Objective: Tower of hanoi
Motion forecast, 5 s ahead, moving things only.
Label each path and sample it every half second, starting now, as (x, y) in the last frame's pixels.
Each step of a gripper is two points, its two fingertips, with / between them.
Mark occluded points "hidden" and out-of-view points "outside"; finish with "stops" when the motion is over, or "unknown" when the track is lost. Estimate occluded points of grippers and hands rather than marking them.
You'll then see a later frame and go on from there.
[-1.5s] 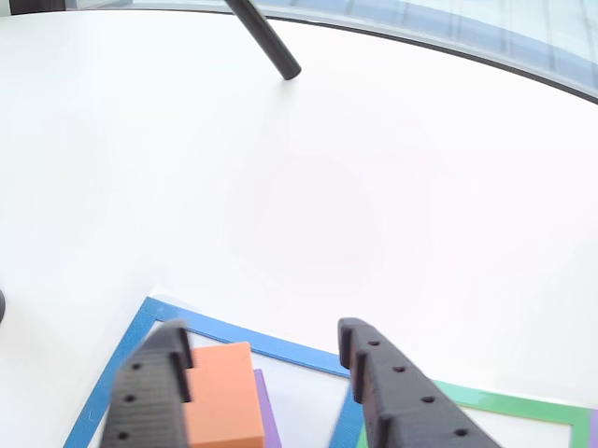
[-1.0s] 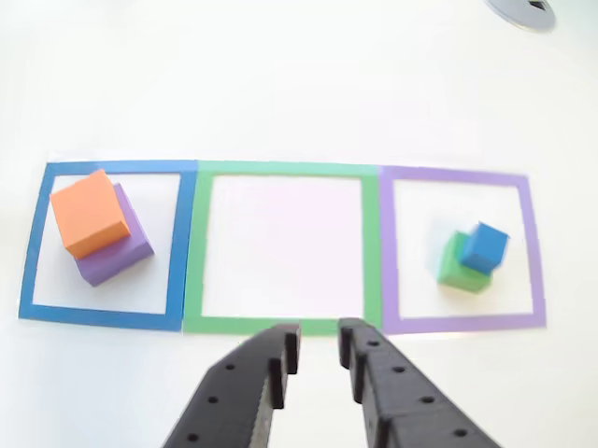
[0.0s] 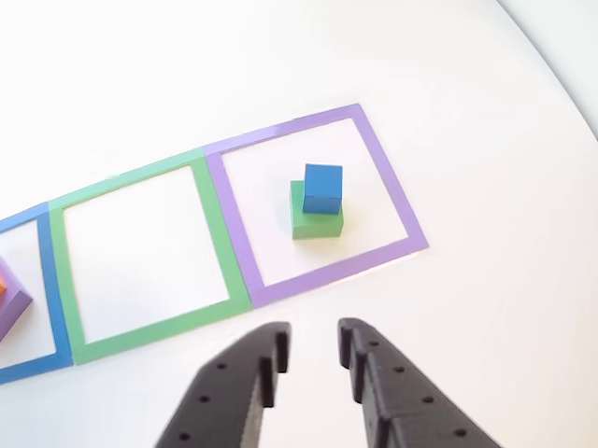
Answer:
small blue cube: (322, 189) (293, 244) (264, 298) (243, 336) (232, 357) (246, 356) (268, 352) (289, 352) stops
green cube: (317, 210) (288, 274) (259, 339) (240, 381) (230, 404) (242, 404) (273, 407) (310, 416) (366, 341) (431, 213) (486, 252)
black two-finger gripper: (285, 324)/(346, 320) (207, 325)/(346, 320) (129, 326)/(346, 319) (104, 328)/(346, 319) (102, 329)/(346, 319) (142, 324)/(346, 319) (191, 321)/(346, 320) (230, 321)/(347, 320) (237, 321)/(348, 320) stops

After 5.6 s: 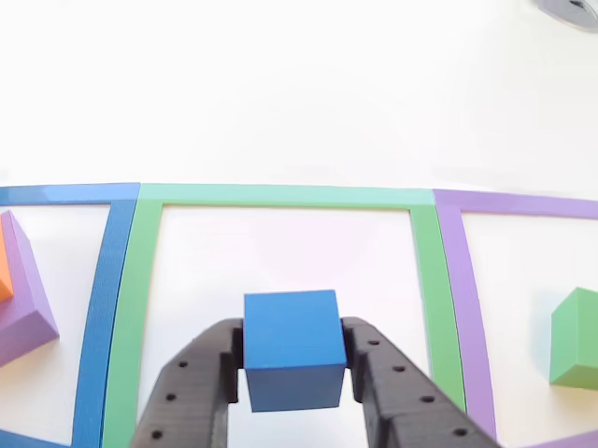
small blue cube: (293, 351) (293, 351) (292, 356) (289, 446) (222, 392) (154, 338) (42, 357) hidden hidden hidden hidden
green cube: (591, 340) (596, 341) (596, 349) (545, 446) (416, 374) (292, 301) (222, 280) (208, 368) (223, 362) (225, 340) (242, 321)
black two-finger gripper: (237, 320)/(348, 319) (237, 320)/(348, 319) (177, 320)/(346, 319) (202, 321)/(346, 320) (246, 323)/(346, 320) (285, 324)/(346, 320) (160, 322)/(346, 320) (65, 336)/(346, 319) (56, 338)/(346, 319) (56, 338)/(346, 319) (115, 330)/(348, 319)

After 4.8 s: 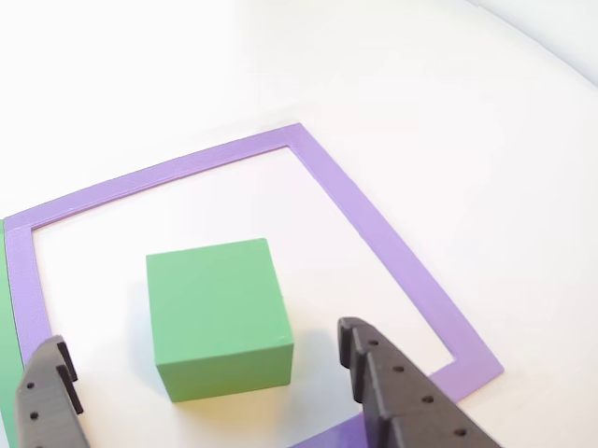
green cube: (221, 321) (275, 321) stops
black two-finger gripper: (60, 337)/(346, 319) (198, 320)/(351, 319) stops

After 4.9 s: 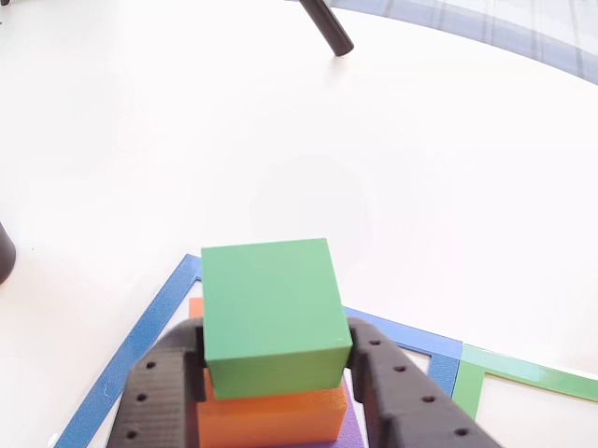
small blue cube: hidden hidden hidden hidden hidden hidden (217, 259) (221, 303) (225, 348) (228, 360) (254, 343)
green cube: (276, 320) (265, 333) (227, 352) (187, 348) (126, 301) (65, 254) (29, 226) hidden hidden hidden hidden
black two-finger gripper: (199, 320)/(351, 319) (189, 320)/(348, 319) (182, 322)/(346, 319) (279, 324)/(346, 320) (248, 323)/(346, 320) (217, 322)/(346, 320) (181, 323)/(346, 320) (137, 327)/(346, 320) (93, 331)/(346, 319) (84, 331)/(346, 319) (127, 327)/(346, 319)

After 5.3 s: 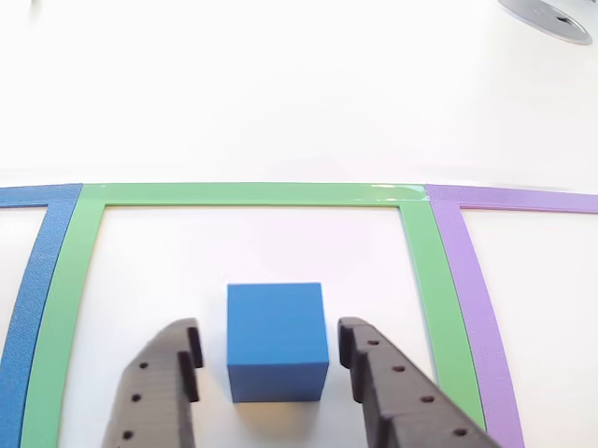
small blue cube: (277, 343) (286, 348) (294, 351) (294, 351) (294, 351) (294, 351) (294, 351) (294, 351) (294, 351) (293, 354) (284, 393)
green cube: hidden hidden hidden hidden (241, 281) (253, 339) (264, 397) (268, 406) (275, 401) (276, 401) (267, 422)
black two-finger gripper: (192, 320)/(346, 319) (217, 320)/(347, 319) (237, 320)/(348, 319) (237, 320)/(348, 319) (237, 320)/(348, 319) (237, 320)/(348, 319) (237, 320)/(348, 319) (237, 320)/(348, 319) (237, 320)/(348, 319) (205, 320)/(346, 319) (175, 321)/(346, 320)

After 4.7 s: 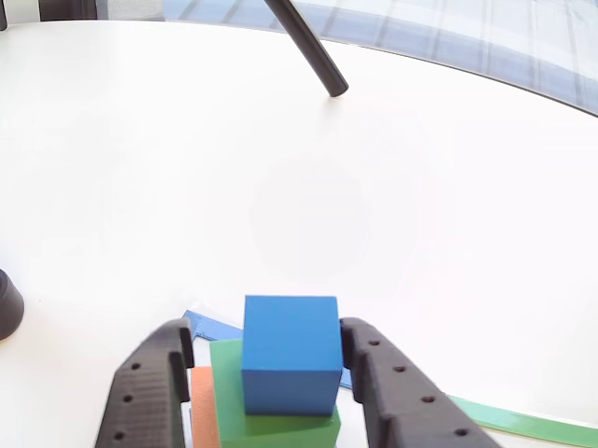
small blue cube: (292, 356) (280, 418) hidden hidden hidden hidden hidden hidden hidden hidden (75, 440)
green cube: (275, 402) (262, 435) hidden hidden hidden hidden hidden hidden hidden hidden (113, 435)
black two-finger gripper: (184, 320)/(346, 319) (169, 321)/(346, 320) (191, 323)/(346, 320) (238, 324)/(346, 320) (286, 325)/(346, 320) (296, 325)/(346, 320) stops

